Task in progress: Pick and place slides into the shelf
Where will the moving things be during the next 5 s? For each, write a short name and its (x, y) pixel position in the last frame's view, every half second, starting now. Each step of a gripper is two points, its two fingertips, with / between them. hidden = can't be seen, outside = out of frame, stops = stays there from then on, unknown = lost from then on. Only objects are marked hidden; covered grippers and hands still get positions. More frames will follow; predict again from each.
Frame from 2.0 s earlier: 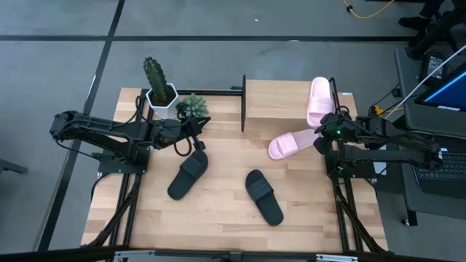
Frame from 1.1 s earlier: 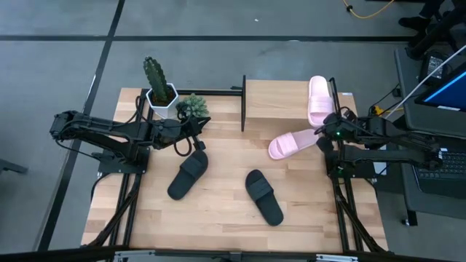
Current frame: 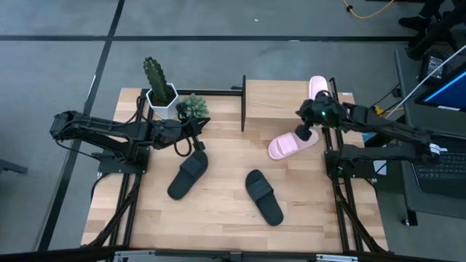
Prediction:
robot's left gripper: (210, 119)/(210, 119) (210, 119)/(210, 119) (210, 119)/(210, 119) (210, 119)/(210, 119) (209, 119)/(209, 119) (213, 125)/(213, 125) (224, 134)/(224, 134) (231, 139)/(231, 139) stops
robot's right gripper: (297, 113)/(297, 113) (300, 108)/(300, 108) (309, 111)/(309, 111) (312, 111)/(312, 111) (302, 108)/(302, 108) (308, 118)/(308, 118) (297, 134)/(297, 134) (296, 138)/(296, 138) (298, 149)/(298, 149) (296, 151)/(298, 148) (291, 150)/(296, 146)

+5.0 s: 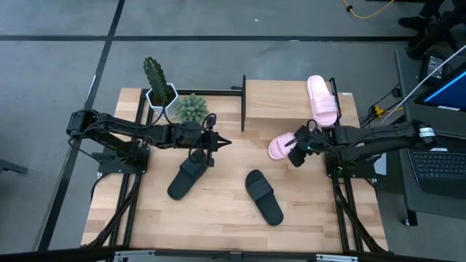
pink slide sandal: (293, 143) (293, 143) (293, 143) (288, 143) (288, 143) (287, 143) (285, 143) (284, 143) (281, 145) (277, 140) (280, 132)
robot's left gripper: (231, 143)/(231, 143) (231, 143)/(231, 143) (230, 144)/(230, 144) (230, 144)/(230, 144) (230, 144)/(230, 144) (230, 144)/(230, 144) (230, 144)/(230, 144) (230, 144)/(230, 144) (228, 144)/(228, 144) (220, 147)/(220, 147) (221, 144)/(221, 144)
robot's right gripper: (291, 150)/(296, 146) (291, 148)/(297, 143) (289, 150)/(295, 146) (286, 150)/(290, 147) (286, 150)/(290, 147) (284, 151)/(287, 148) (284, 149)/(287, 146) (285, 148)/(285, 147) (280, 152)/(280, 151) (276, 150)/(276, 150) (281, 141)/(281, 141)

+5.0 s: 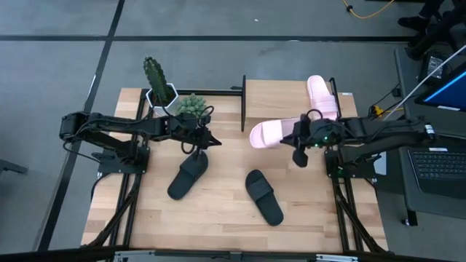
pink slide sandal: (280, 132) (283, 119) (281, 105) (277, 101) (277, 98) stops
robot's right gripper: (281, 141)/(281, 141) (286, 130)/(286, 129) (283, 117)/(283, 117) (282, 109)/(282, 109) (283, 102)/(283, 102) (285, 99)/(285, 99) (285, 100)/(285, 97) (285, 98)/(286, 92) (284, 91)/(286, 84) (275, 112)/(277, 106) (267, 117)/(269, 110)

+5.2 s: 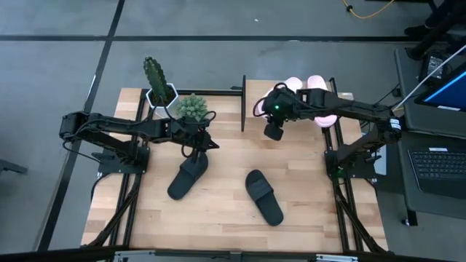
robot's right gripper: (267, 118)/(269, 112) (269, 115)/(271, 109) (269, 112)/(271, 106) (273, 109)/(276, 103) (274, 108)/(276, 104) (279, 107)/(279, 107) (289, 107)/(289, 107) (297, 106)/(297, 106) (283, 114)/(284, 111) (283, 112)/(286, 103) (282, 111)/(285, 103)

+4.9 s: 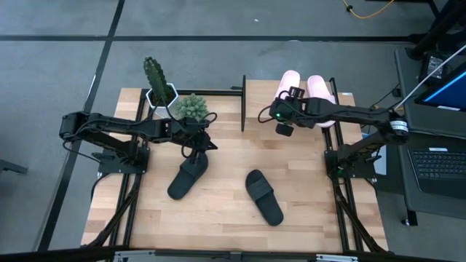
pink slide sandal: (286, 95) (286, 95) (286, 95) (286, 95) (287, 94) (289, 94) (293, 95) (297, 97) (298, 98) stops
robot's right gripper: (282, 111)/(285, 103) (283, 109)/(286, 101) (282, 108)/(285, 100) (282, 104)/(285, 98) (285, 102)/(285, 101) (288, 102)/(288, 102) (295, 103)/(295, 103) (298, 105)/(298, 105) (300, 106)/(300, 106) stops

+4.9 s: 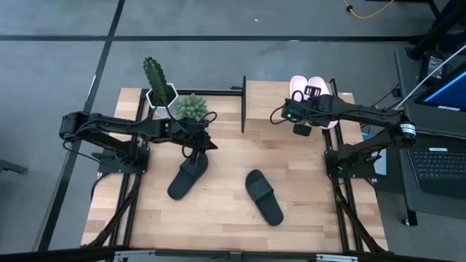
robot's left gripper: (217, 148)/(217, 148) (217, 148)/(217, 148) (217, 148)/(217, 148) (217, 148)/(217, 148) (217, 148)/(217, 148) (217, 148)/(217, 148) (217, 149)/(217, 149) (220, 155)/(220, 155) (219, 172)/(219, 172) (219, 177)/(219, 177) (219, 179)/(219, 179)
robot's right gripper: (303, 108)/(303, 107) (303, 110)/(304, 105) (300, 113)/(303, 104) (300, 113)/(303, 104) (296, 107)/(301, 98) (279, 120)/(284, 113) (264, 142)/(268, 133) (266, 157)/(268, 147) (265, 167)/(266, 157) (265, 167)/(266, 157) (270, 186)/(269, 178)

